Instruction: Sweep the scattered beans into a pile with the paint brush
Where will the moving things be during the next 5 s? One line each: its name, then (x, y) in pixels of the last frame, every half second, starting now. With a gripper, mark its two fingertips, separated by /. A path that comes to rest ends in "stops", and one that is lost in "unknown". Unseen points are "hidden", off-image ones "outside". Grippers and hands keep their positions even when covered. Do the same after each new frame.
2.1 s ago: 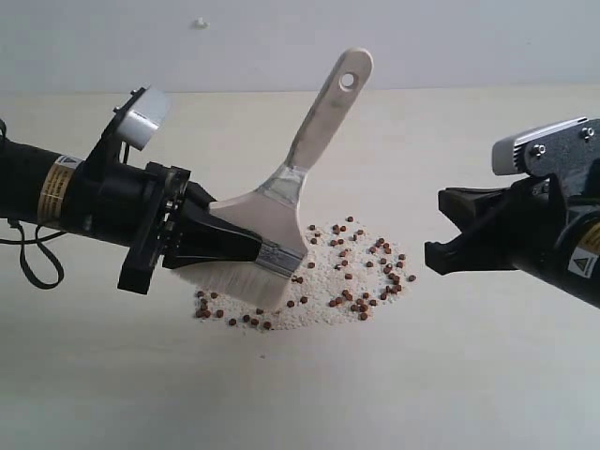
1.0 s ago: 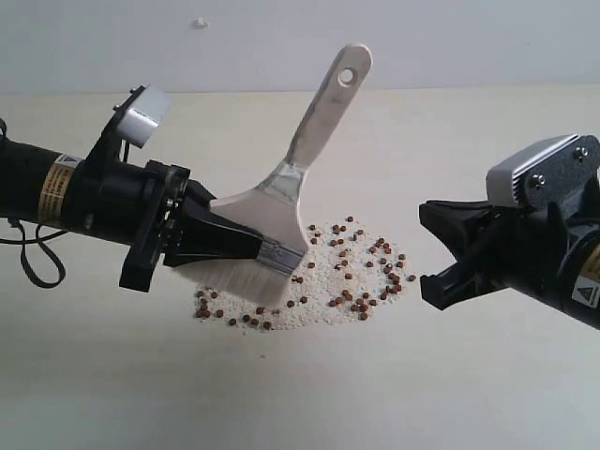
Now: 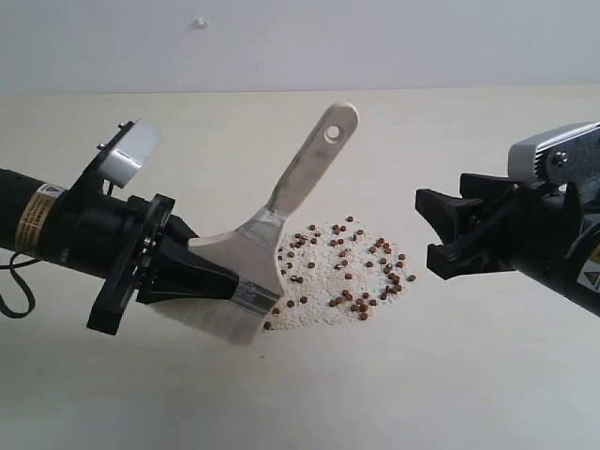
wide paint brush with pale handle: (250, 250) (250, 246) (249, 242) (249, 237) (249, 230) (249, 228) (249, 225) stops
robot's left gripper: (242, 277)/(241, 289) (225, 245)/(225, 255) (227, 254)/(226, 264) (242, 267)/(240, 279) (244, 258)/(244, 269) (245, 254)/(244, 266) (246, 254)/(245, 265) (245, 249)/(245, 260) stops
robot's right gripper: (415, 198)/(459, 182) (382, 176)/(423, 158) (373, 176)/(416, 159) (344, 201)/(384, 172) (328, 157)/(366, 129) (334, 149)/(371, 130) (297, 189)/(330, 150) (307, 166)/(341, 135) (317, 133)/(354, 112) (302, 143)/(334, 118) (276, 149)/(304, 122)

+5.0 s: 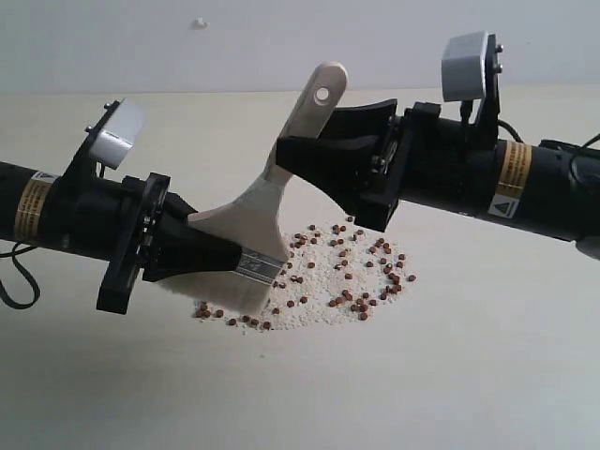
wide paint brush with pale handle: (249, 221) (249, 220) (249, 219) (250, 215) (252, 208) (260, 201) (311, 190) (386, 179) (462, 167) (506, 185) (508, 189)
robot's left gripper: (245, 249)/(245, 260) (245, 249)/(245, 260) (246, 246)/(245, 257) (246, 245)/(246, 256) (247, 237)/(247, 248) (246, 229)/(247, 240) (241, 193)/(245, 225) (232, 194)/(231, 222) (195, 174)/(195, 175) (51, 199)/(52, 199) outside
robot's right gripper: (276, 149)/(304, 122) (271, 150)/(298, 124) (272, 143)/(299, 120) (264, 116)/(290, 98) (270, 108)/(279, 102) (271, 102)/(280, 97) (290, 72)/(297, 69) (358, 45)/(367, 44) (470, 32)/(482, 30) (527, 74)/(539, 73) (518, 88)/(530, 87)

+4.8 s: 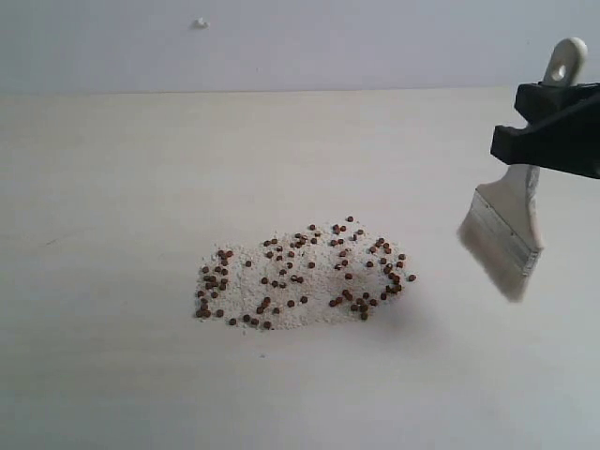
wide paint brush with pale handle: (517, 197) (495, 178) (484, 176) (472, 188) (458, 204) (445, 211) (424, 221) (398, 223) (401, 212) (411, 186) (419, 150)
brown beans mixed with white grains: (303, 278) (303, 278) (303, 278) (303, 278) (303, 278) (303, 278) (301, 278) (292, 278) stops
robot's right gripper: (522, 94)/(535, 92) (501, 89)/(513, 87) (479, 98)/(490, 97) (467, 109)/(478, 108) (463, 103)/(474, 102) (457, 125)/(468, 124) (435, 135)/(446, 135) (406, 134)/(416, 135) (419, 126)/(430, 127) (427, 101)/(438, 102) (433, 53)/(444, 52)

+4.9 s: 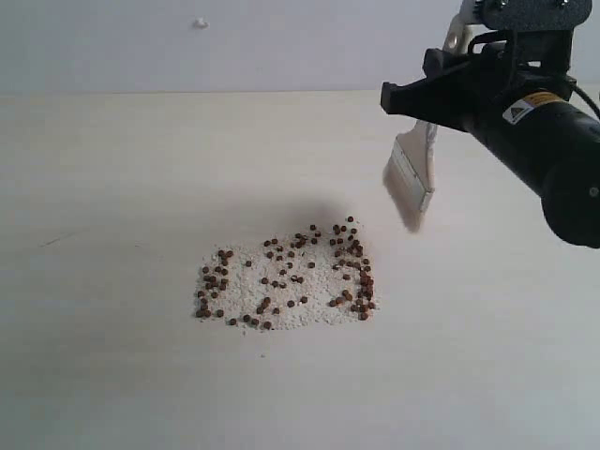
wide paint brush with pale handle: (422, 149) (408, 153) (397, 172) (370, 187) (367, 188) (421, 195) (434, 207) (422, 220) (398, 241) (368, 238) (365, 231)
brown beans mixed with white grains: (290, 278) (290, 278) (290, 278) (289, 279) (287, 280) (287, 280) (287, 280) (287, 280) (287, 280) (279, 281) (277, 281)
robot's right gripper: (428, 59)/(439, 59) (410, 67)/(419, 66) (390, 92)/(398, 89) (353, 112)/(360, 109) (351, 105)/(358, 102) (422, 100)/(431, 99) (448, 113)/(459, 114) (438, 125)/(450, 125) (407, 147)/(419, 147) (370, 148)/(381, 148) (375, 140)/(386, 140)

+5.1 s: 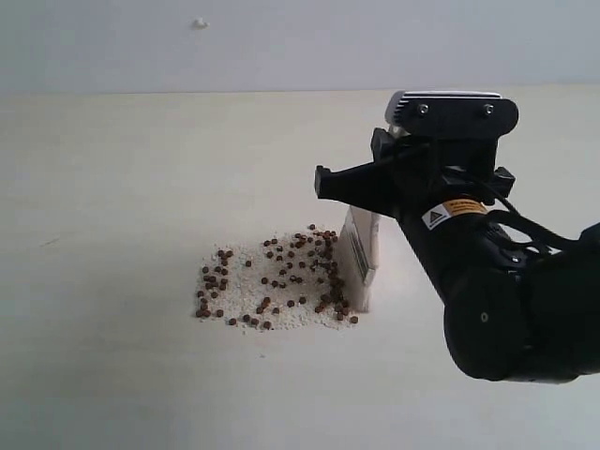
wide paint brush with pale handle: (367, 230) (380, 206) (388, 197) (350, 202) (378, 221) (406, 239) (419, 252) (408, 259) (378, 251) (379, 229) (381, 209)
robot's right gripper: (377, 136)/(388, 137) (389, 109)/(401, 109) (396, 104)/(407, 103) (346, 115)/(356, 113) (341, 100)/(351, 99) (448, 138)/(459, 140) (447, 154)/(457, 157) (448, 170)/(457, 173) (412, 166)/(421, 169) (413, 137)/(422, 140) (408, 116)/(418, 118)

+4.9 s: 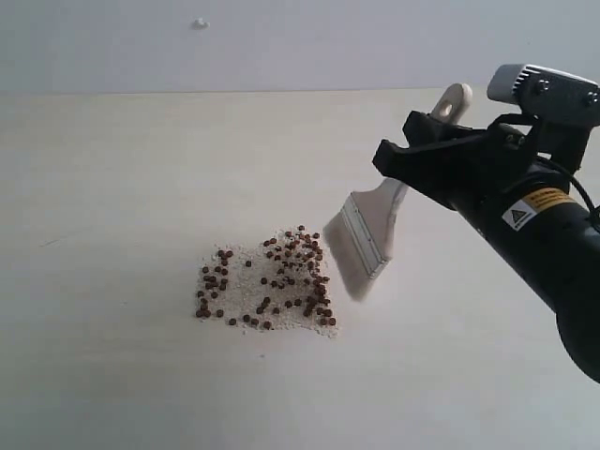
wide paint brush with pale handle: (382, 215) (376, 186) (357, 166) (280, 187) (204, 208) (137, 230) (151, 249) (178, 254) (198, 251) (216, 247) (223, 244)
brown beans mixed with white grains: (267, 283) (267, 283) (267, 283) (267, 283) (267, 283) (267, 283) (267, 283) (267, 283) (275, 282) (284, 281) (286, 280)
robot's right gripper: (409, 122)/(419, 124) (398, 96)/(409, 97) (351, 62)/(362, 58) (238, 91)/(248, 82) (209, 105)/(222, 104) (128, 144)/(142, 144) (145, 157)/(158, 158) (172, 169)/(185, 168) (187, 170)/(199, 168) (197, 165)/(209, 163) (198, 165)/(209, 163)

